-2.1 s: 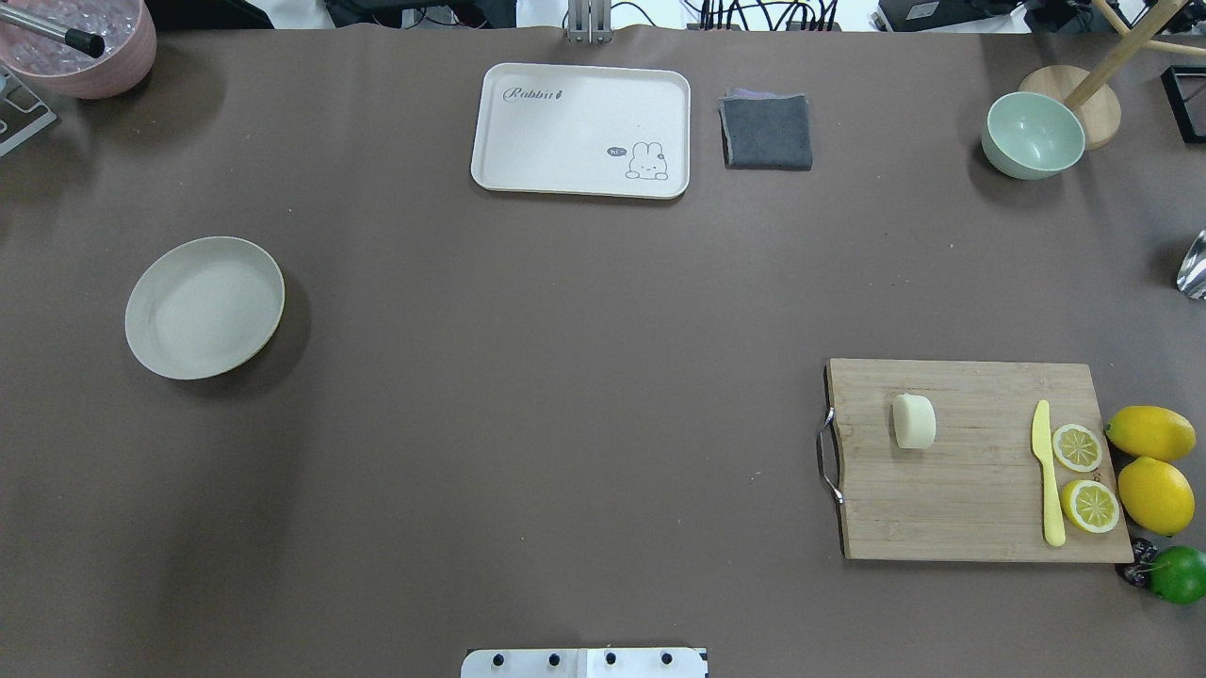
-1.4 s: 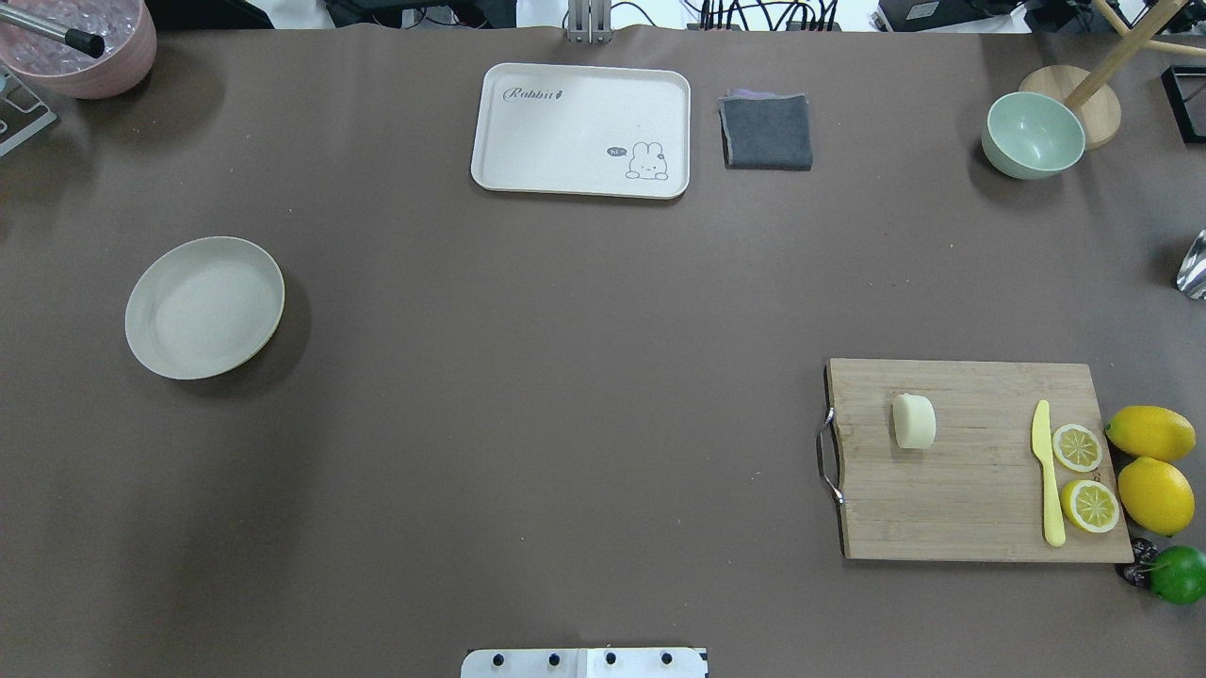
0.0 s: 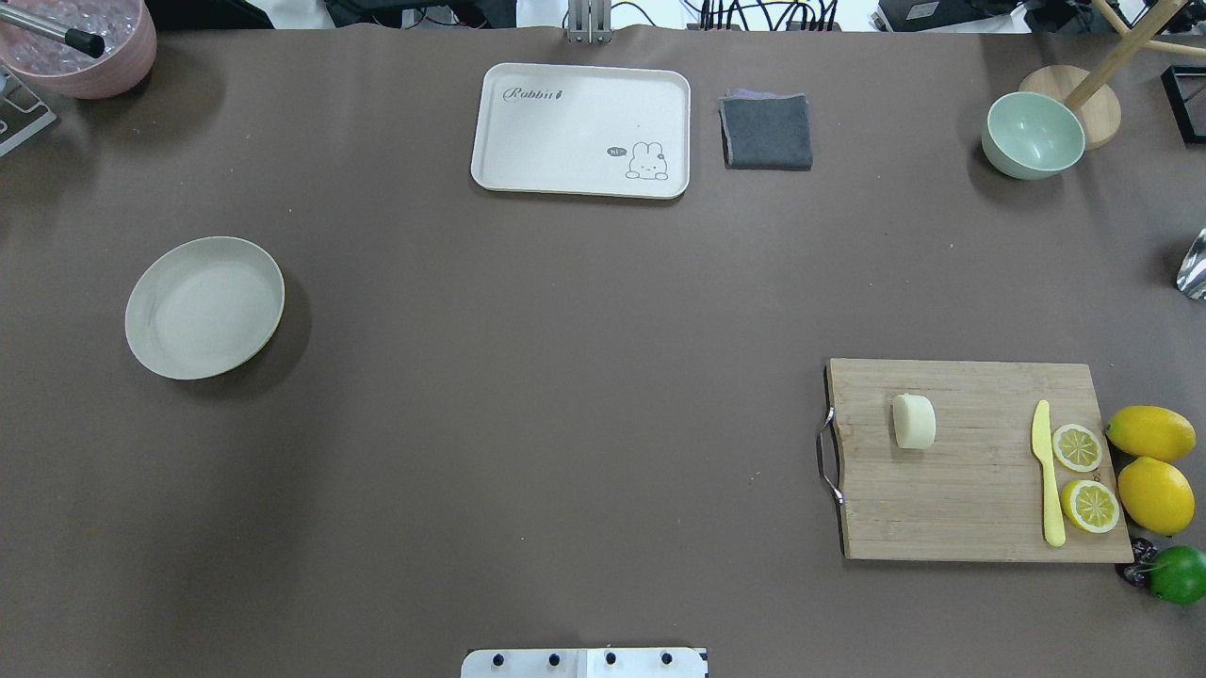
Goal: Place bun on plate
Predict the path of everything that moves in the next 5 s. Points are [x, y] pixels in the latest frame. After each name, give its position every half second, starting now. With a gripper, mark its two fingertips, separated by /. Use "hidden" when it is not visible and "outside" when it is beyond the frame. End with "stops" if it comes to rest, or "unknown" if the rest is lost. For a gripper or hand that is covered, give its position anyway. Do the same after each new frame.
round white plate: [204, 307] [204, 307] [204, 307] [204, 307] [204, 307] [204, 307] [241, 301] [317, 290] [395, 279] [531, 314] [596, 352]
robot's left gripper: outside outside outside outside [30, 303]/[86, 311] [97, 305]/[149, 312] [130, 311]/[160, 314] [172, 295]/[175, 295] [318, 286]/[321, 285] [458, 326]/[461, 325] [522, 367]/[525, 366]
robot's right gripper: outside outside outside outside outside outside outside outside outside [1072, 369]/[1120, 351] [932, 396]/[996, 380]

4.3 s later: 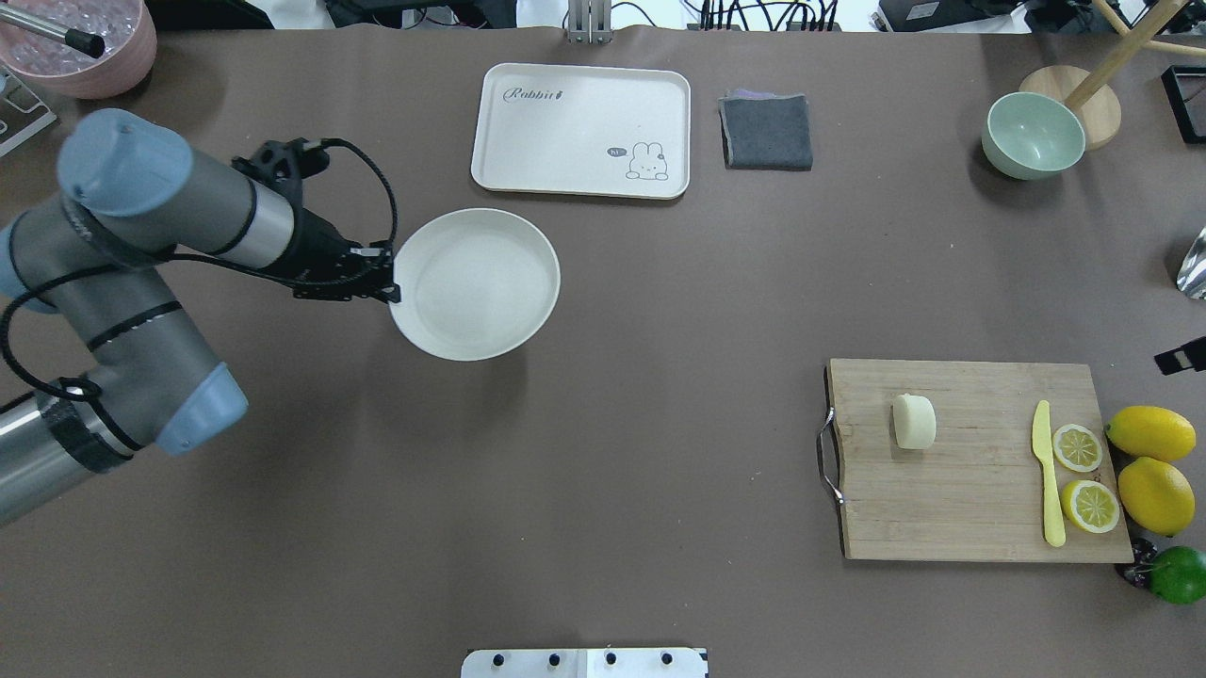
round white plate: [475, 284] [580, 341] [610, 364] stops
white steamed bun: [914, 420] [914, 420] [914, 420] [914, 420] [912, 423] [887, 395] [758, 360] [646, 343] [613, 352] [608, 357] [605, 360]
robot's left gripper: [389, 296]/[392, 295] [503, 354]/[506, 353] [530, 374]/[533, 373] [528, 376]/[531, 375] [517, 370]/[539, 365] [489, 367]/[553, 351] [422, 363]/[488, 348] [308, 363]/[376, 353] [266, 356]/[334, 343] [266, 356]/[333, 340] [259, 355]/[326, 337]
robot's right gripper: [1165, 364]/outside [982, 383]/[1042, 365] [901, 410]/[965, 396] [884, 424]/[948, 411] [881, 423]/[925, 414] [878, 405]/[887, 403] [743, 347]/[751, 346] [620, 336]/[631, 335] [597, 352]/[616, 351] [587, 357]/[628, 353] [595, 328]/[656, 325]

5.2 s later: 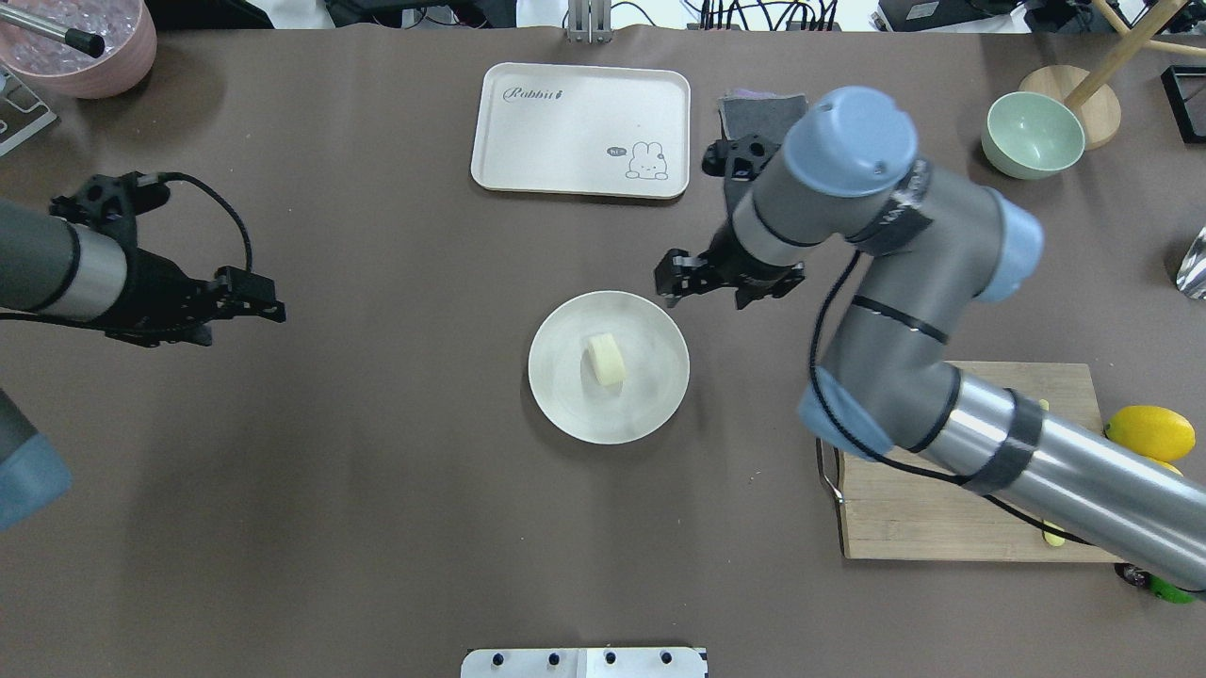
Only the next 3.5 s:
robot's left gripper: [215, 337]/[282, 317] [12, 291]/[79, 291] outside outside outside outside outside outside
robot's right gripper: [664, 304]/[727, 304] [915, 283]/[979, 267] [1156, 280]/outside outside outside outside outside outside

